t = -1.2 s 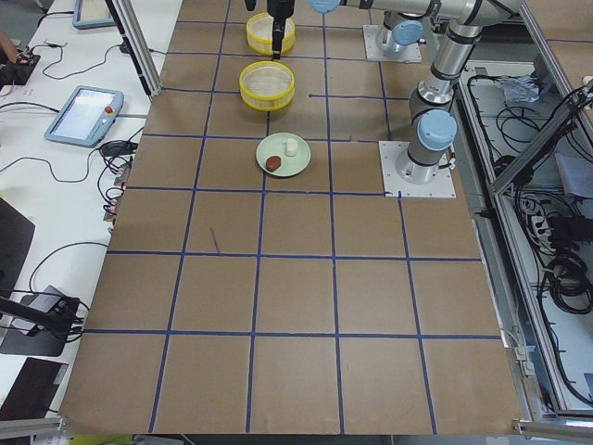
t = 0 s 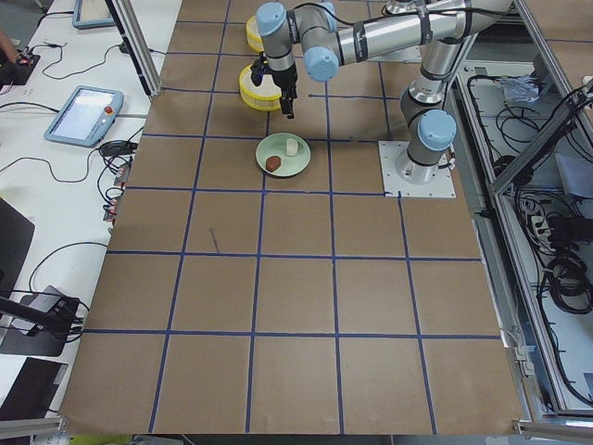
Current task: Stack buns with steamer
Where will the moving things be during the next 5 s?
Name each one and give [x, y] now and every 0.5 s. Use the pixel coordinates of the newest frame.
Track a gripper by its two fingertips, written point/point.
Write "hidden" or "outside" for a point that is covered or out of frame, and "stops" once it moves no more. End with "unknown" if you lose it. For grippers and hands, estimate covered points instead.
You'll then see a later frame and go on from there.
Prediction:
yellow steamer tier: [271, 34] [271, 34] [271, 34] [270, 30] [268, 20] [265, 20] [260, 26] [256, 31] [259, 49] [263, 62] [265, 67]
left gripper: [290, 119]/[291, 106] [290, 132]/[291, 121] [290, 145]/[291, 136] [280, 132]/[281, 124] [262, 94]/[263, 87] [256, 86]/[257, 78] [261, 100]/[261, 90] [265, 113]/[265, 101] [268, 141]/[273, 126] [267, 160]/[277, 145] [265, 165]/[278, 151]
right gripper: outside outside [276, 23]/[276, 15] outside outside outside outside [265, 17]/[265, 13] [268, 33]/[268, 29] [272, 46]/[272, 43] [273, 51]/[273, 47]

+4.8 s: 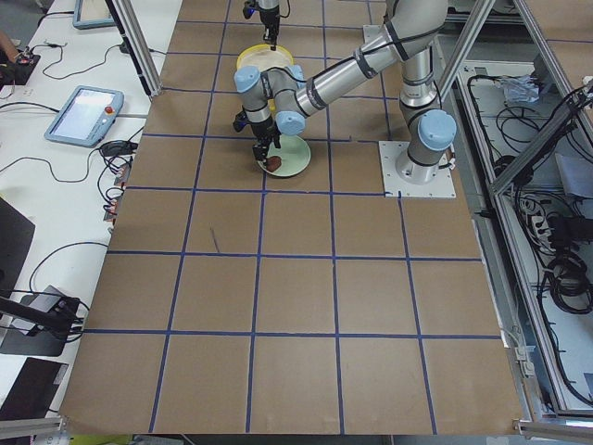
brown bun: [273, 163] [273, 163] [273, 162] [270, 140] [264, 114] [252, 80] [250, 66] stops
left gripper: [264, 164]/[278, 149] [268, 166]/[277, 154] [271, 166]/[276, 157] [269, 145]/[273, 136] [263, 119]/[267, 110] [252, 85]/[255, 77] [251, 72]/[253, 64] [253, 71]/[254, 60] [260, 81]/[261, 68] [269, 92]/[269, 79] [268, 93]/[269, 79]
right gripper: [273, 50]/[273, 46] [273, 51]/[273, 48] [273, 51]/[273, 47] [270, 25]/[270, 19] [268, 9]/[268, 3] outside outside outside outside outside outside

